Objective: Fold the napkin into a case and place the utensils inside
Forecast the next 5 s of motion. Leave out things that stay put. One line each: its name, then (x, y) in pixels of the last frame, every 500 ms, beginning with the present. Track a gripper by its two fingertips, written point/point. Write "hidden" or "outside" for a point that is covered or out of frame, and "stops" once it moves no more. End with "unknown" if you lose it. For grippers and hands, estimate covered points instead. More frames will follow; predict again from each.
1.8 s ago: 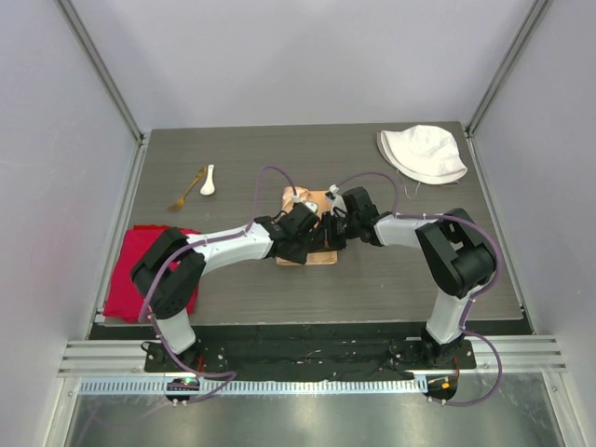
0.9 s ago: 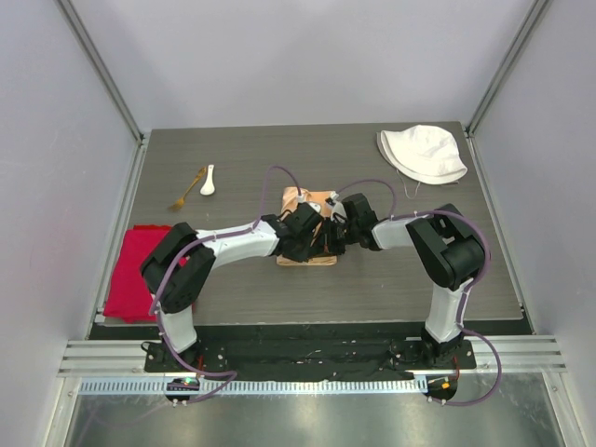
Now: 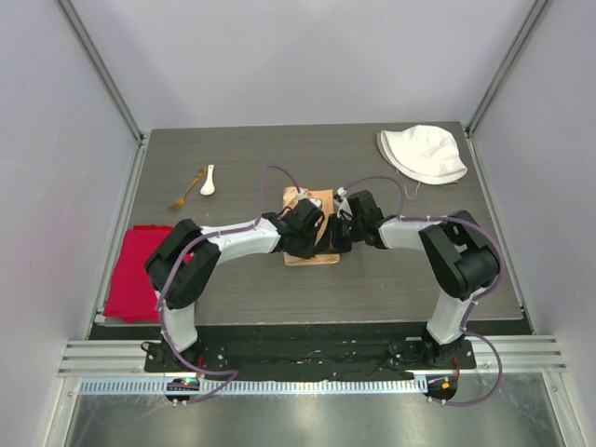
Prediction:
peach satin napkin: (311, 226) (312, 226) (311, 224) (311, 224) (306, 224) (301, 226) (300, 230) (300, 232) (312, 233) stops
robot's left gripper: (310, 255)/(310, 255) (308, 253)/(319, 255) (336, 244)/(356, 255) (333, 249)/(346, 257) (329, 254)/(329, 254) (318, 248)/(318, 248) (317, 244)/(317, 244) (317, 250)/(317, 250) (330, 247)/(330, 247) (335, 256)/(335, 256) (319, 258)/(319, 258)
robot's right gripper: (314, 252)/(314, 252) (338, 226)/(343, 228) (373, 223)/(384, 229) (378, 230)/(388, 235) (359, 234)/(371, 240) (326, 212)/(339, 219) (318, 213)/(329, 220) (320, 204)/(325, 209) (334, 204)/(334, 204) (348, 204)/(348, 204) (337, 202)/(338, 203)

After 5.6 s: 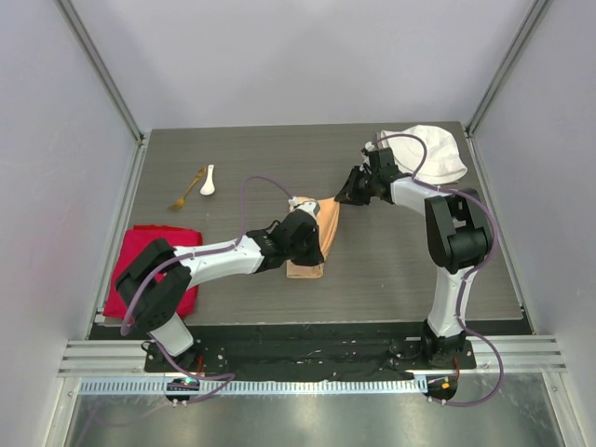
peach satin napkin: (311, 237) (309, 239) (309, 242) (310, 245) (312, 247) (320, 247) stops
robot's left gripper: (323, 259)/(323, 259) (324, 260)/(324, 260) (324, 258)/(324, 258) (325, 251)/(325, 251) (326, 254)/(329, 255) (316, 210)/(316, 210) (304, 220)/(304, 220) (310, 220)/(310, 220) (309, 217)/(309, 217) (307, 221)/(307, 221) (287, 241)/(287, 241)
robot's right gripper: (336, 200)/(338, 200) (332, 200)/(338, 202) (332, 211)/(339, 216) (331, 213)/(338, 218) (331, 215)/(331, 215) (331, 212)/(332, 212) (331, 211)/(331, 211) (325, 209)/(325, 209) (310, 211)/(310, 211) stops

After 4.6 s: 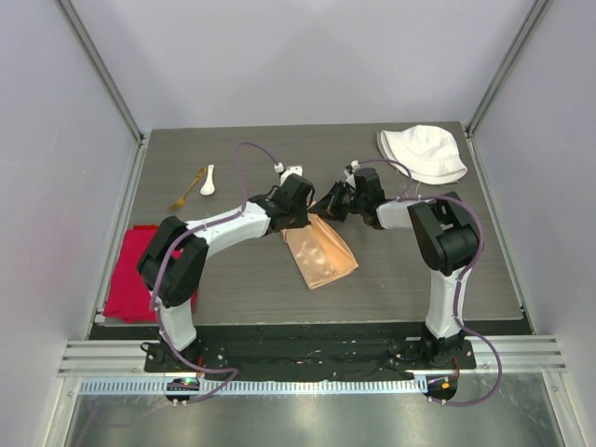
robot's left gripper: (303, 220)/(303, 220) (291, 238)/(291, 238) (294, 237)/(294, 237) (300, 212)/(300, 212) (297, 220)/(297, 220) (298, 217)/(298, 217) (295, 216)/(295, 216) (294, 211)/(294, 211) (295, 214)/(295, 214) (290, 213)/(297, 211) (277, 224)/(285, 223)

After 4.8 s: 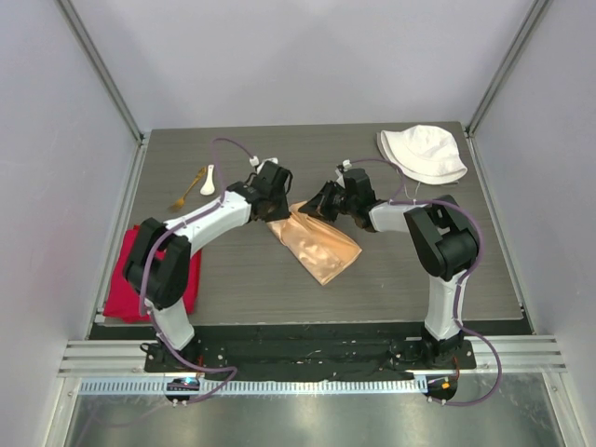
robot's left gripper: (281, 217)/(286, 216) (273, 229)/(283, 228) (281, 227)/(281, 227) (277, 229)/(277, 229) (276, 231)/(276, 231) (277, 231)/(277, 231) (279, 233)/(279, 233) (284, 230)/(284, 230) (279, 234)/(279, 234) (279, 236)/(279, 236) (280, 231)/(280, 231)
robot's right gripper: (300, 211)/(300, 212) (297, 215)/(298, 215) (292, 220)/(292, 221) (283, 232)/(286, 233) (280, 234)/(287, 237) (283, 228)/(285, 231) (281, 232)/(281, 232) (278, 229)/(278, 229) (280, 231)/(283, 233) (282, 233)/(282, 233) (274, 238)/(274, 238)

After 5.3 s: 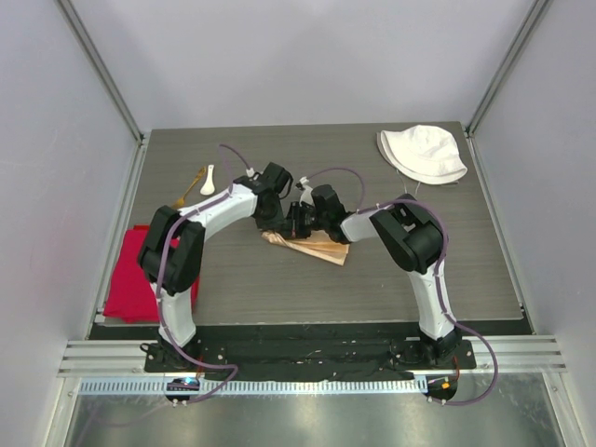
peach satin napkin: (308, 245) (307, 246) (306, 246) (306, 246) (304, 247) (302, 248) (303, 248) (303, 249) (303, 254) (305, 256) (303, 260)
robot's left gripper: (276, 230)/(276, 230) (265, 232)/(274, 229) (272, 230)/(276, 229) (270, 236)/(270, 236) (275, 229)/(275, 229) (267, 211)/(268, 210) (260, 240)/(260, 240) (263, 243)/(263, 243) (262, 245)/(263, 245) (261, 245)/(261, 245) (271, 255)/(271, 255)
robot's right gripper: (275, 237)/(275, 237) (275, 240)/(275, 240) (275, 241)/(275, 241) (277, 241)/(277, 241) (272, 245)/(272, 245) (277, 238)/(277, 238) (273, 224)/(273, 224) (272, 235)/(272, 235) (273, 240)/(273, 240) (275, 242)/(275, 242) (280, 243)/(280, 243)

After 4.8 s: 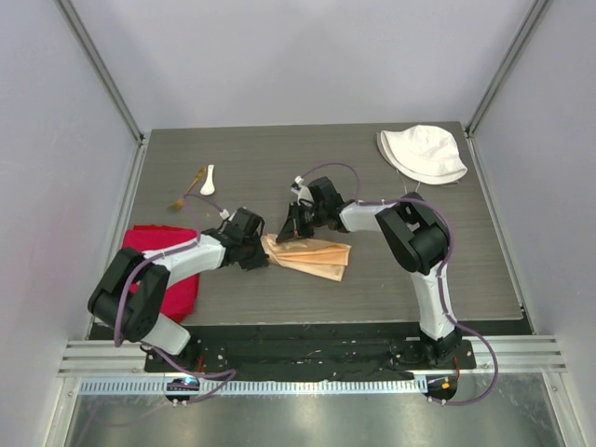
peach satin napkin: (307, 256) (294, 269) (289, 270) (289, 270) (289, 270) (289, 270) (290, 270) (289, 270) (288, 270) (289, 266) (293, 265)
robot's left gripper: (266, 263)/(266, 263) (267, 240)/(267, 240) (261, 240)/(261, 240) (269, 232)/(269, 232) (276, 238)/(276, 238) (270, 236)/(274, 235) (272, 237)/(277, 237) (271, 243)/(274, 243) (273, 240)/(273, 240) (272, 238)/(272, 238) (270, 236)/(294, 235)

